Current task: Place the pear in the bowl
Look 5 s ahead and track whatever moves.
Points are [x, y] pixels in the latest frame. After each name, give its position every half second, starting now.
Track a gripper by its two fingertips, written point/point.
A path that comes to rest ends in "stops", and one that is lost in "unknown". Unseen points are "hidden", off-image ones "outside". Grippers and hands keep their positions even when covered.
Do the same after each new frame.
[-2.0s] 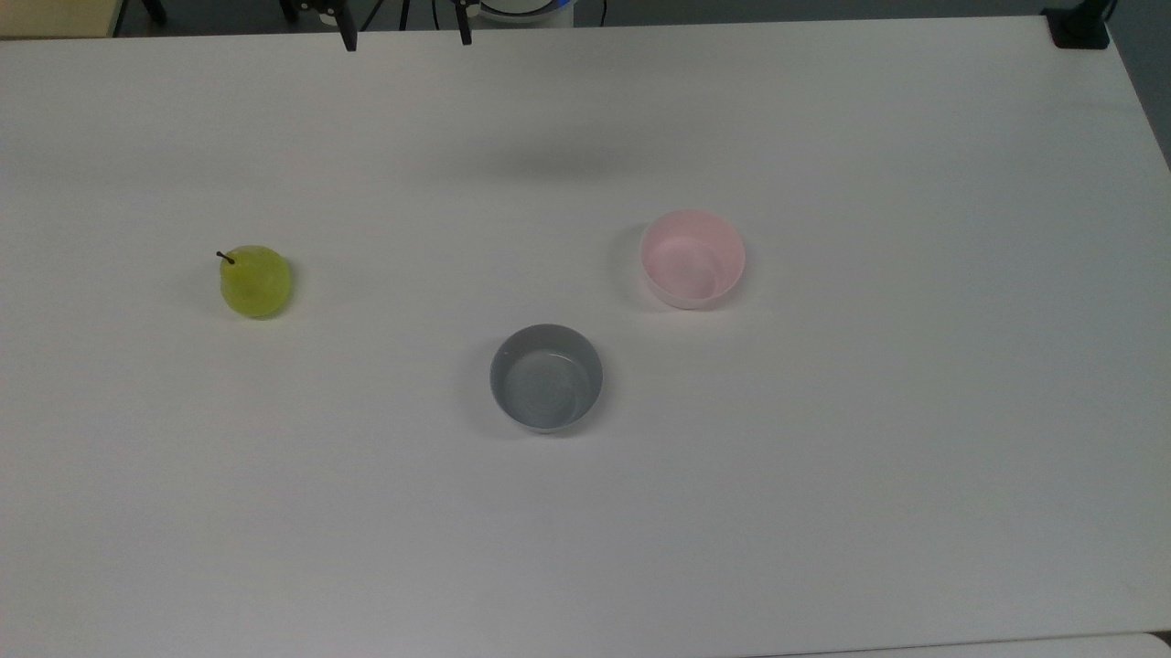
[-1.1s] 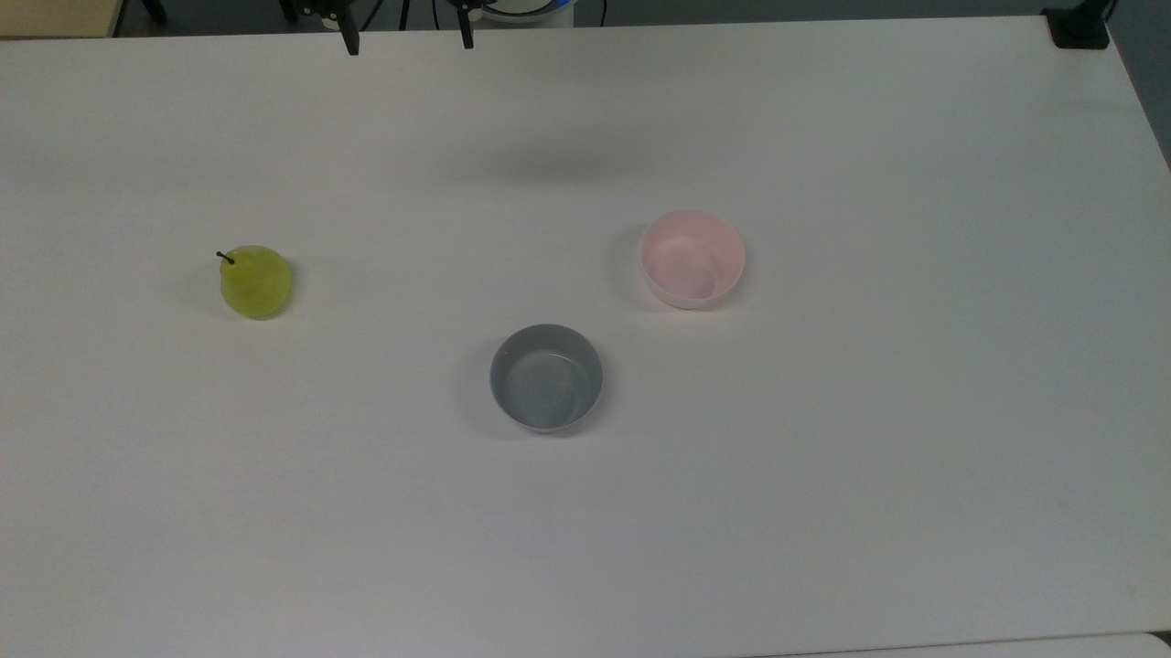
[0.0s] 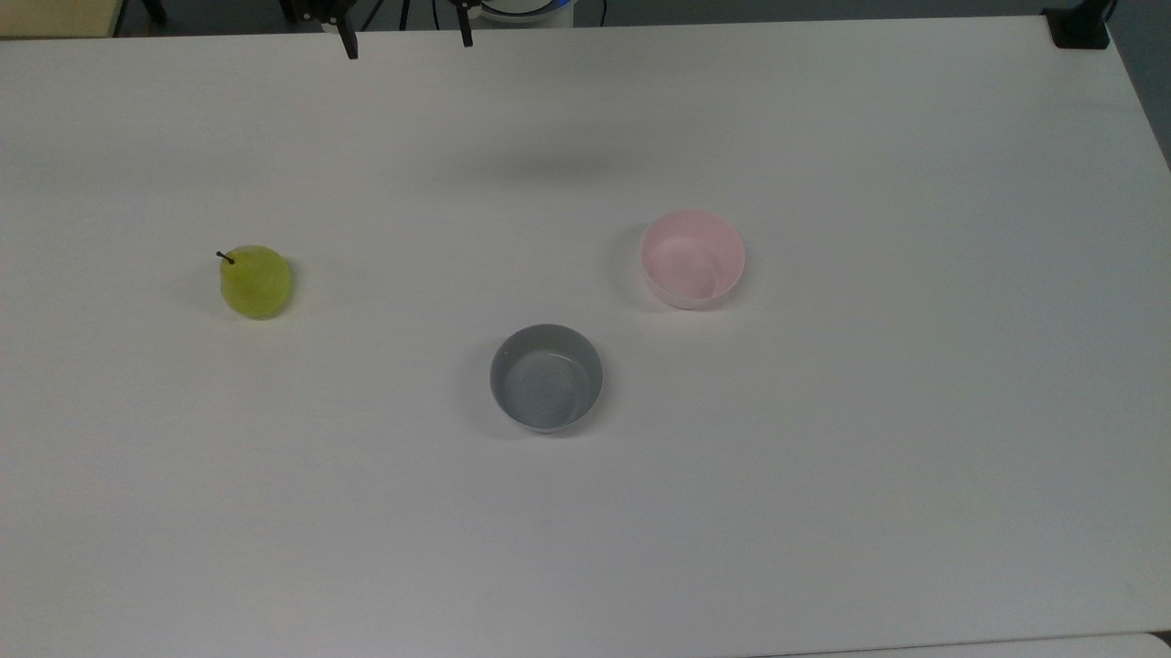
green pear: [256, 281] [256, 281] [256, 281] [256, 281] [256, 281] [256, 281] [258, 281] [264, 274] [254, 236] [294, 158] [347, 74]
black two-finger gripper: [353, 57]/[468, 46] [329, 70]/[441, 41] [251, 81]/[365, 58] [177, 146]/[289, 132] [167, 197]/[273, 186] [197, 263]/[292, 254] [215, 278]/[300, 270] [229, 276]/[289, 271] [217, 239]/[281, 234] [253, 163]/[323, 156] [305, 80]/[377, 70]

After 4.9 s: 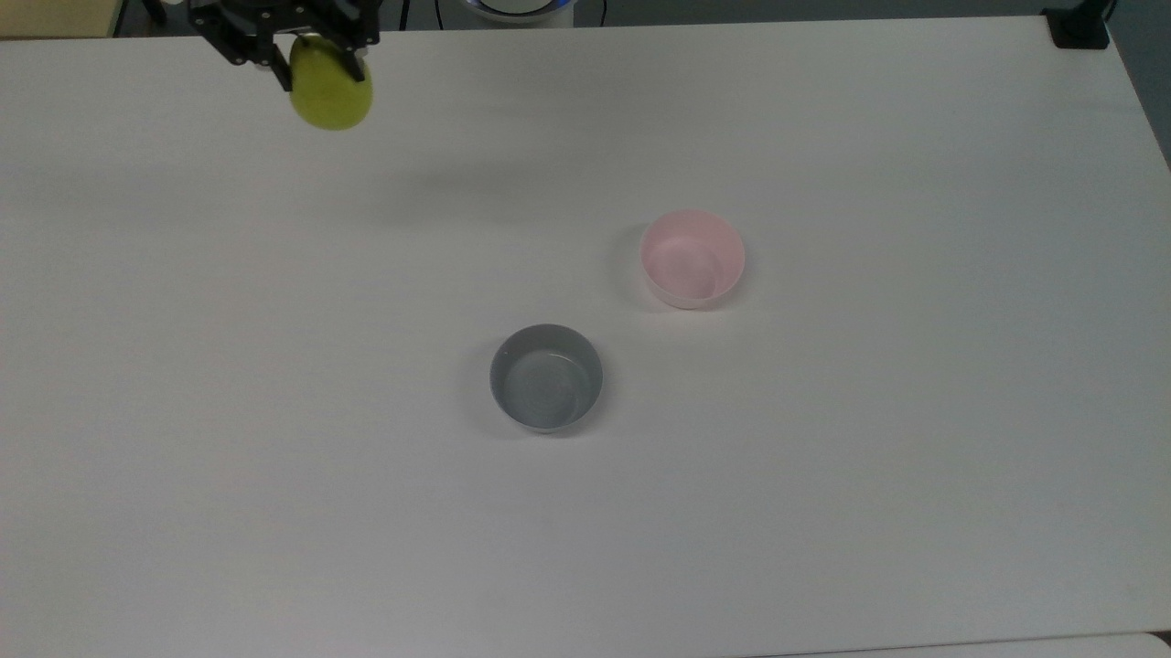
green pear: [331, 84] [416, 39] [530, 43] [583, 84] [637, 141] [680, 198] [691, 233] [697, 253] [696, 264] stops
black two-finger gripper: [289, 90]/[360, 80] [374, 46]/[449, 29] [494, 52]/[565, 34] [549, 93]/[617, 76] [607, 150]/[670, 134] [651, 207]/[710, 192] [665, 240]/[721, 227] [672, 256]/[726, 244] [661, 258]/[737, 243] [645, 223]/[732, 207] [586, 153]/[681, 144]

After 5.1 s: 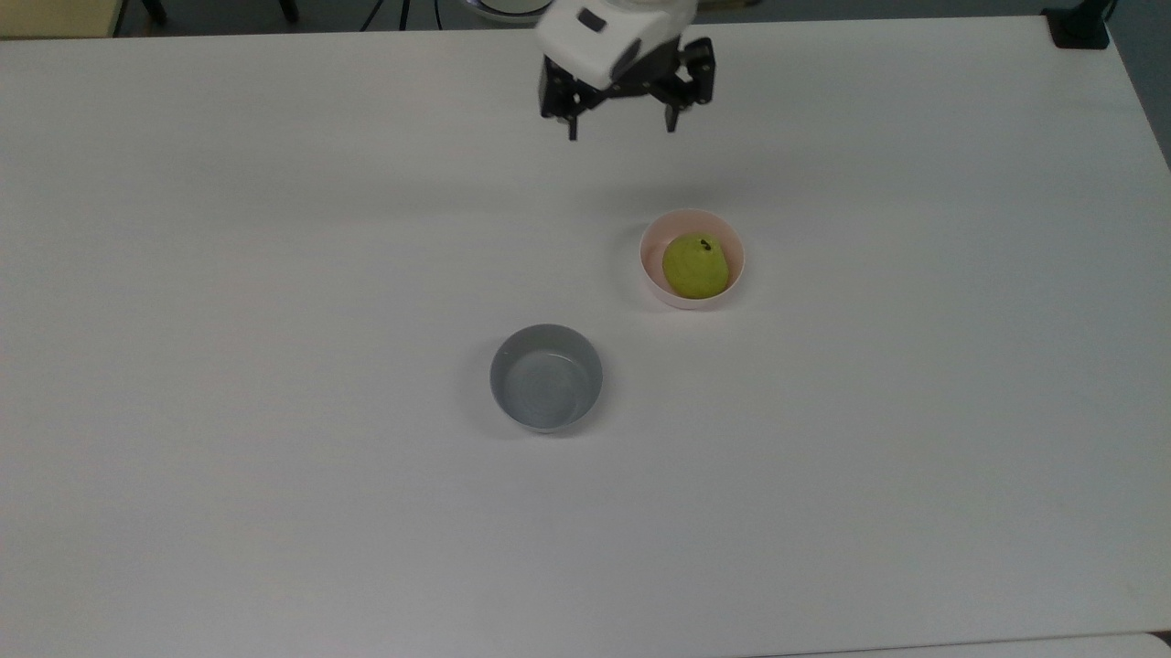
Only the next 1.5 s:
black two-finger gripper: [573, 139]/[670, 132] [478, 66]/[586, 69] [375, 43]/[487, 48] [324, 55]/[439, 51]

